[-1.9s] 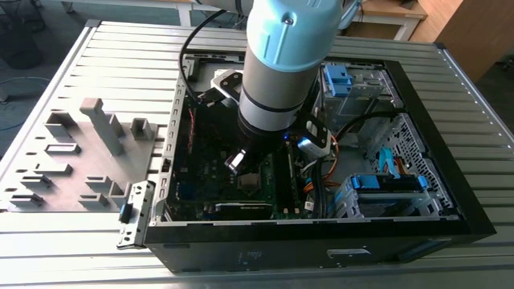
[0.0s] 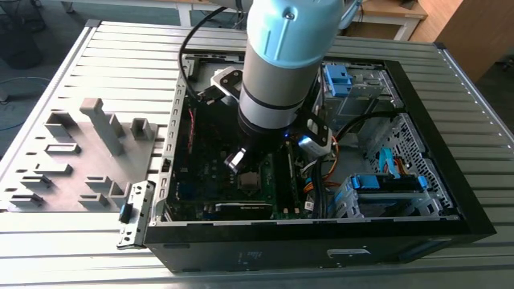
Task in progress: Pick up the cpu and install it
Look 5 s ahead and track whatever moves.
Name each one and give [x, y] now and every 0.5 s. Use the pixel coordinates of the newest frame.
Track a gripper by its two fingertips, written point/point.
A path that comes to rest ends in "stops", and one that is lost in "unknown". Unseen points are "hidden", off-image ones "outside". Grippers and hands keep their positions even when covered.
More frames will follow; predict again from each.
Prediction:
gripper: [253, 166]/[252, 167] [253, 164]/[253, 164] [253, 161]/[253, 161] [253, 160]/[253, 160] [254, 159]/[253, 159] [254, 157]/[254, 158] [254, 156]/[254, 156] [255, 152]/[255, 152] [258, 149]/[257, 149] [261, 147]/[261, 148] [267, 146]/[267, 147]

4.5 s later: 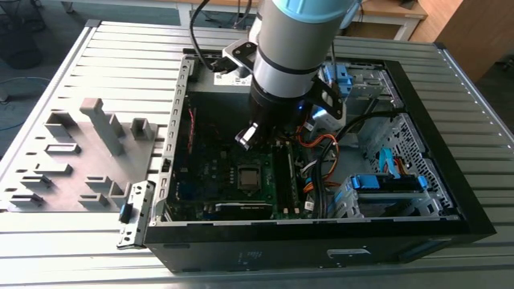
gripper: [261, 147]/[261, 148] [267, 146]/[267, 147] [273, 146]/[273, 146] [276, 145]/[276, 145] stops

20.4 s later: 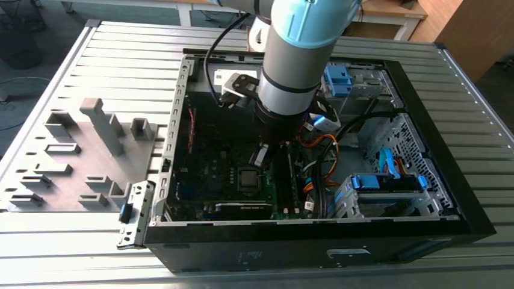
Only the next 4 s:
gripper: [264, 166]/[264, 166] [263, 168]/[263, 169] [263, 171]/[262, 172] [263, 175]/[262, 175] [263, 178]/[263, 179] [263, 181]/[263, 181] stops

